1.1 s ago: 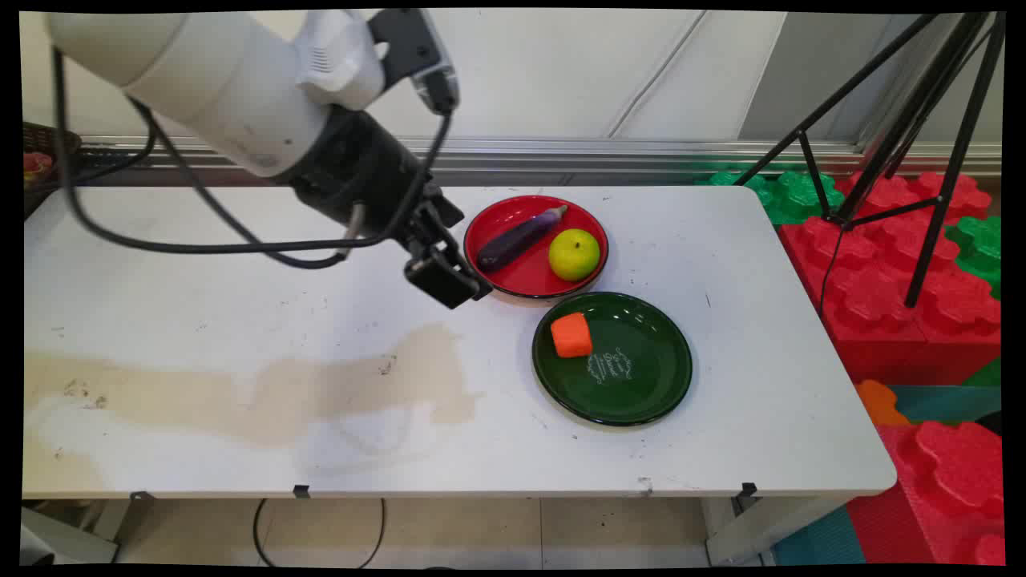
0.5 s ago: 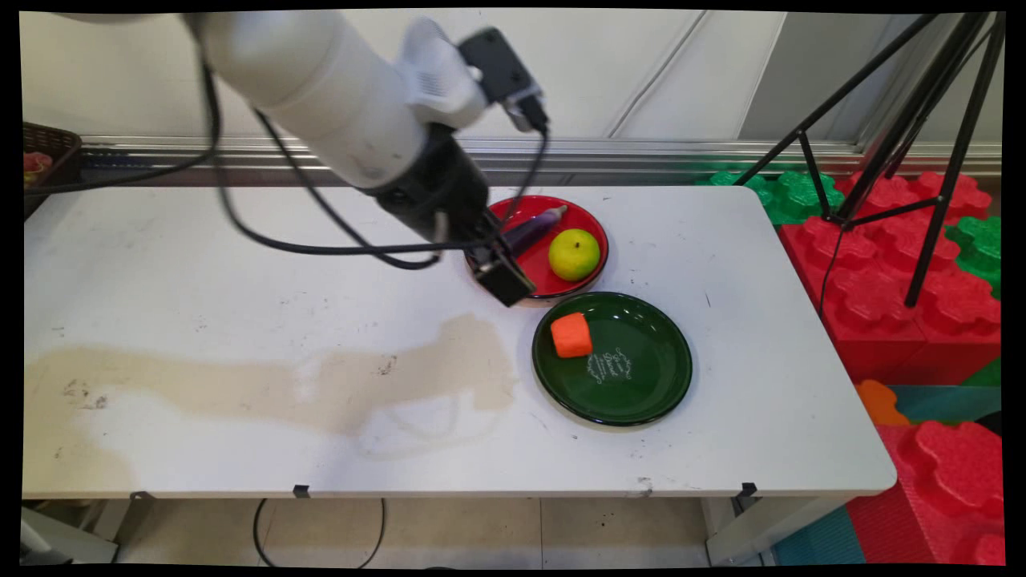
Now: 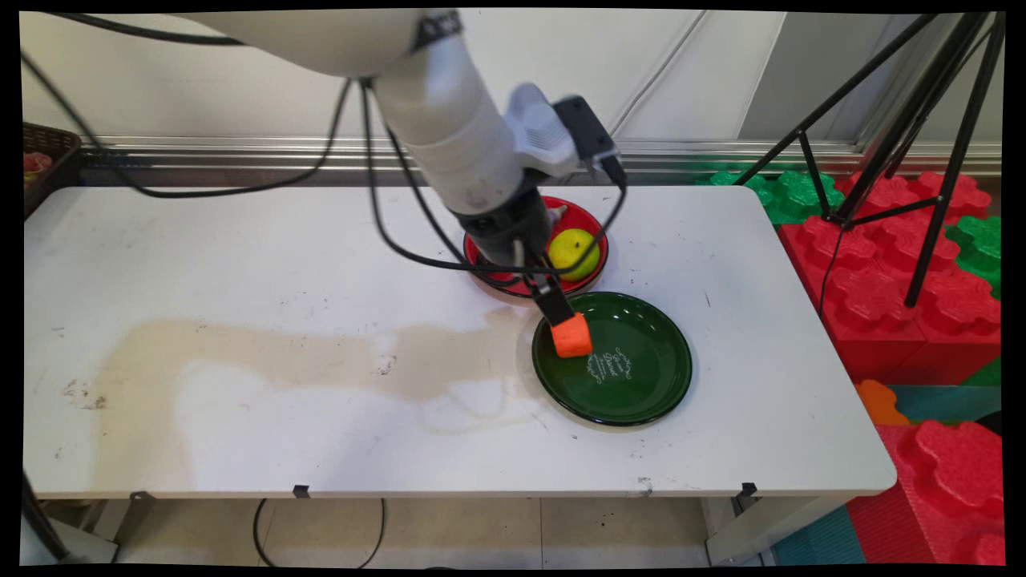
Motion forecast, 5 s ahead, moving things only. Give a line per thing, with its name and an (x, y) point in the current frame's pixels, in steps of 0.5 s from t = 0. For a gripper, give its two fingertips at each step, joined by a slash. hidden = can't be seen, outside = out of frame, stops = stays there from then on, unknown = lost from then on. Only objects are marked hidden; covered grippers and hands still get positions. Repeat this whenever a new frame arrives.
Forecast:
orange cube: (571, 335) (571, 335) (571, 335) (572, 334) (573, 334) (565, 306) (522, 280) (459, 287) (438, 288) (424, 290) (439, 300)
black robot gripper: (563, 319)/(548, 255) (571, 335)/(557, 272) (580, 351)/(566, 290) (585, 354)/(572, 303) (588, 349)/(577, 314) (576, 319)/(568, 290) (537, 299)/(528, 267) (465, 313)/(460, 277) (444, 314)/(439, 279) (429, 317)/(424, 282) (444, 326)/(439, 292)

